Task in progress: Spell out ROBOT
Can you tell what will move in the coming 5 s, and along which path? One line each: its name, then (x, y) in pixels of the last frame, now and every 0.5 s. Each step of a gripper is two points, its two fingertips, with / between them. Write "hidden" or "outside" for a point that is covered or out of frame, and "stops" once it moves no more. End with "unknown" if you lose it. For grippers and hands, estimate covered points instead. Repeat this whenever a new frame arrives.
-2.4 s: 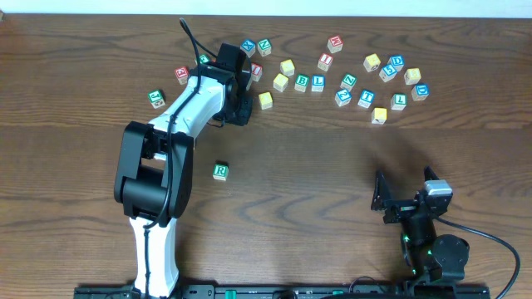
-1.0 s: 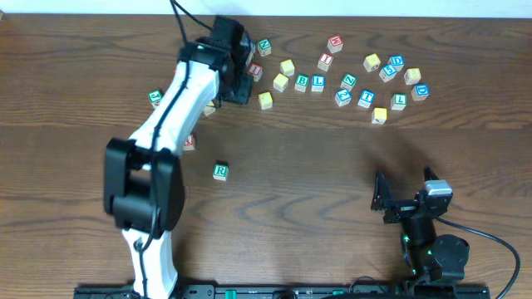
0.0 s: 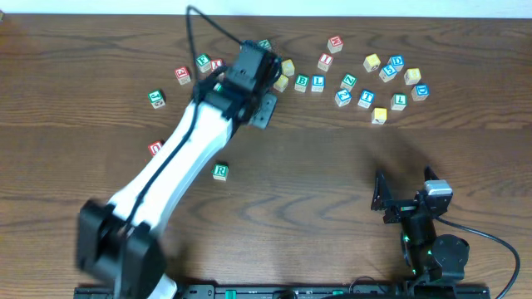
robot's left gripper: (252, 100)/(261, 104) (236, 134)/(246, 137) (246, 157)/(256, 159) (239, 174)/(248, 176) (239, 176)/(248, 178) (238, 177)/(247, 179) (238, 177)/(247, 179) (234, 176)/(243, 178) (230, 178)/(239, 180) (233, 178)/(242, 180) (235, 179)/(244, 181)

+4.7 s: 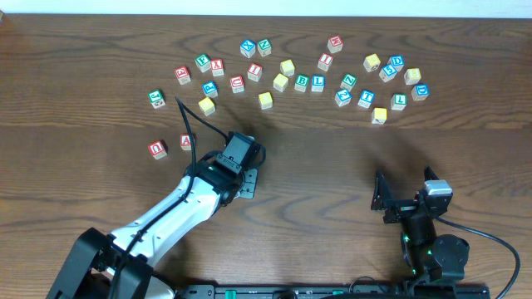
robot's left gripper: (235, 177)/(244, 179) (235, 179)/(244, 181) (234, 178)/(245, 181) (233, 178)/(246, 181) (226, 176)/(253, 183) (227, 172)/(254, 180) (237, 131)/(266, 141) (216, 94)/(246, 102) (222, 95)/(250, 102) (226, 85)/(255, 92) (236, 79)/(263, 86)

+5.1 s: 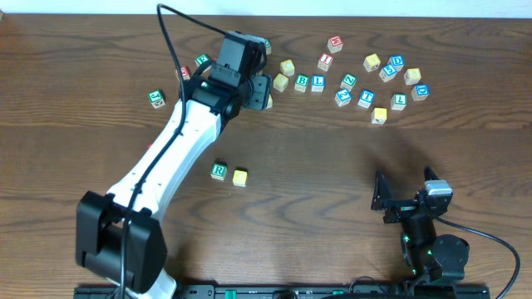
robot's left gripper: (238, 79)/(264, 86) (245, 68)/(270, 77) (249, 56)/(273, 65) (267, 67)/(293, 79) (274, 56)/(300, 68) (280, 65)/(304, 78) (275, 68)/(291, 76) (239, 22)/(246, 25) (225, 68)/(232, 71) (221, 66)/(231, 69) (216, 71)/(235, 77)

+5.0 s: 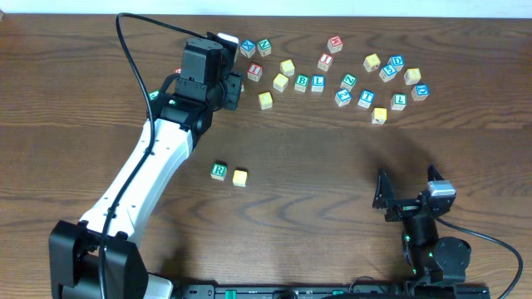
robot's left gripper: (216, 71)/(235, 77) (201, 67)/(222, 72) (188, 63)/(223, 71) (185, 62)/(223, 72) (185, 64)/(223, 74) (182, 66)/(220, 76) (171, 66)/(210, 74) stops
robot's right gripper: (381, 168)/(425, 164) (386, 164)/(430, 157) (386, 119)/(438, 101) (318, 62)/(356, 31) (298, 39)/(333, 9) (272, 59)/(301, 31) (272, 49)/(304, 23) (277, 44)/(313, 24) (281, 51)/(318, 45) (276, 26)/(317, 24) (270, 51)/(309, 51)

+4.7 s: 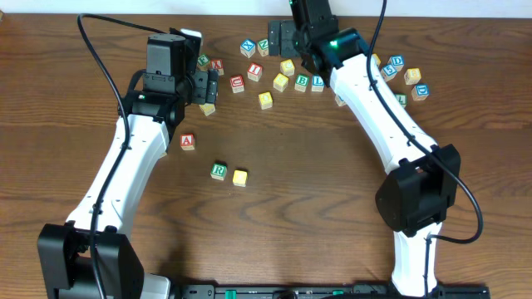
robot's right gripper: (274, 33)/(315, 32) (266, 55)/(305, 56) (280, 49)/(319, 55) (286, 57)/(323, 63) (274, 63)/(311, 67) (270, 72)/(307, 75) (270, 74)/(307, 77) (273, 71)/(308, 75) (280, 72)/(312, 77) (284, 73)/(312, 77) (286, 72)/(315, 76)

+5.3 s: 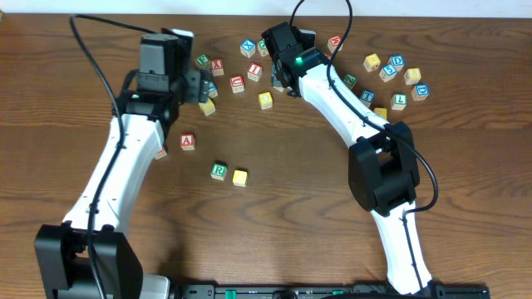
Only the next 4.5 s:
robot's left gripper: (164, 68)/(203, 76) (96, 77)/(138, 74) (92, 78)/(134, 75) stops

